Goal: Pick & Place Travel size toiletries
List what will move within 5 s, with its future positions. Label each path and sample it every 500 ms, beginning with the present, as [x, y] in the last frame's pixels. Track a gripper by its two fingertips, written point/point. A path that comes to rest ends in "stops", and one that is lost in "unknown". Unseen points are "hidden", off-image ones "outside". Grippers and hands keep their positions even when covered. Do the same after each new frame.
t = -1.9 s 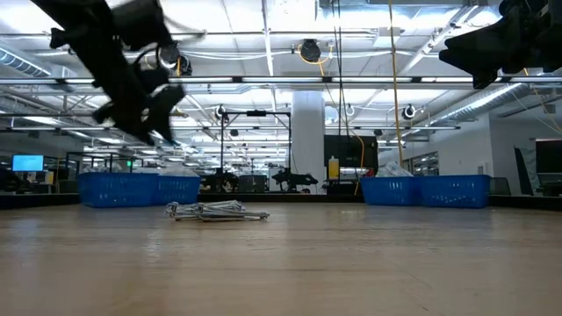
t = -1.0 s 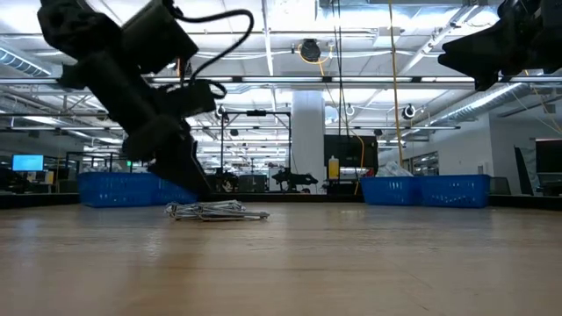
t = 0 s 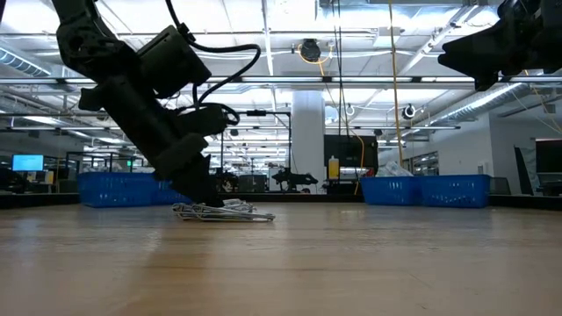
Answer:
small silver metal clip: [223, 206] [200, 204] [190, 119] [134, 134] [111, 145] [108, 153] [106, 161] [105, 164] [106, 164] [106, 164] hidden
robot's left gripper: [211, 215]/[214, 218] [213, 205]/[213, 205] [201, 117]/[203, 116] [135, 118]/[139, 117] [104, 159]/[111, 158] [112, 154]/[118, 152] [110, 161]/[116, 161] [116, 160]/[122, 160] [116, 160]/[122, 159] [111, 160]/[127, 159] [151, 147]/[170, 141]

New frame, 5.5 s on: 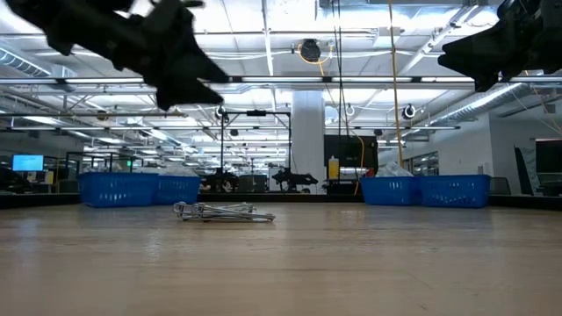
small silver metal clip: [225, 210] [228, 209] [231, 209] [234, 209] [238, 209] [242, 209] [239, 209] [233, 208] stops
silver wire tongs: [207, 211] [214, 210] [220, 210] stops
robot's left gripper: [225, 95]/[229, 76] [256, 175]/[254, 177] [229, 200]/[227, 206] [235, 194]/[237, 201] [239, 187]/[247, 194] [247, 197]/[251, 204] [243, 206]/[252, 212] [227, 214]/[241, 218] [212, 224]/[225, 228] [204, 225]/[219, 230] [210, 216]/[221, 226]

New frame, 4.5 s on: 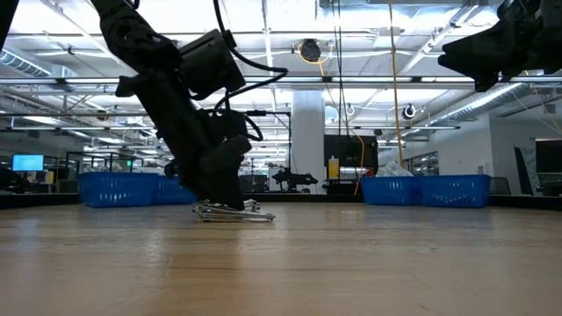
small silver metal clip: [233, 208] [233, 208] [233, 208] [236, 207] [227, 188] [176, 128] [122, 147] hidden hidden hidden hidden
robot's left gripper: [204, 225]/[219, 230] [210, 216]/[221, 226] [211, 215]/[221, 225] [219, 219]/[225, 222] [232, 201]/[233, 202] [194, 111]/[195, 111] [124, 131]/[125, 131] [102, 172]/[105, 172] [99, 172]/[104, 172] [93, 170]/[114, 170] [175, 109]/[189, 105]

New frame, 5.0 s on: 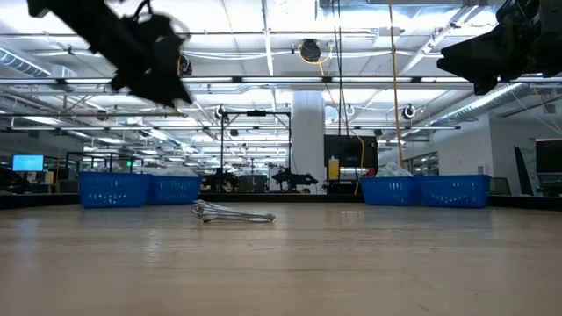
silver wire tongs: [224, 210] [224, 210] [224, 210] [226, 209] [229, 208] [230, 208] [216, 180] [187, 136] [140, 129] [111, 147] [100, 165]
robot's left gripper: [175, 109]/[189, 105] [231, 103]/[224, 104] [227, 196]/[218, 206] [226, 204]/[221, 212] [220, 226]/[217, 231] [227, 225]/[226, 226] [233, 171]/[233, 171] [202, 131]/[202, 131] [149, 116]/[150, 116] [118, 147]/[119, 147] [105, 160]/[113, 160]

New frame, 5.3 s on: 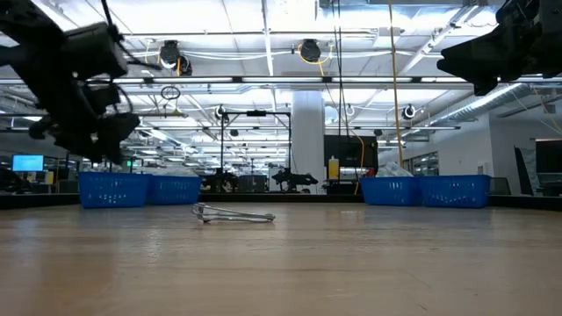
silver wire tongs: [234, 214] [234, 214] [234, 214] [234, 214] [234, 215] [236, 191] [240, 132] [223, 104] [171, 124] [119, 144] hidden
robot's left gripper: [105, 160]/[122, 162] [198, 91]/[199, 76] [217, 113]/[213, 104] [225, 184]/[216, 186] [227, 205]/[218, 212] [217, 223]/[213, 225] [228, 194]/[226, 194] [227, 86]/[226, 85] [161, 111]/[163, 110] [109, 146]/[112, 145] [100, 149]/[118, 143]

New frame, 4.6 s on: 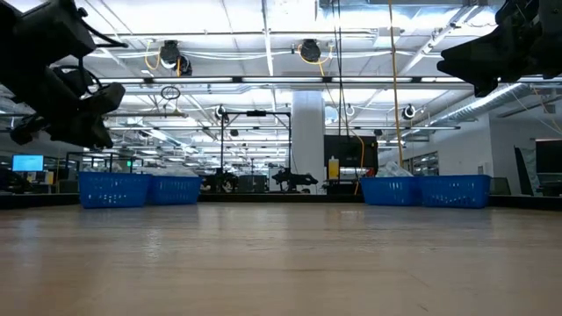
robot's left gripper: [108, 147]/[113, 145] [101, 148]/[121, 141] [134, 130]/[143, 124] [135, 83]/[131, 72] [126, 93]/[114, 81] stops
robot's right gripper: [444, 54]/[438, 63] [444, 54]/[438, 63] [444, 53]/[438, 61] [445, 63]/[439, 71] [455, 59]/[444, 69] stops

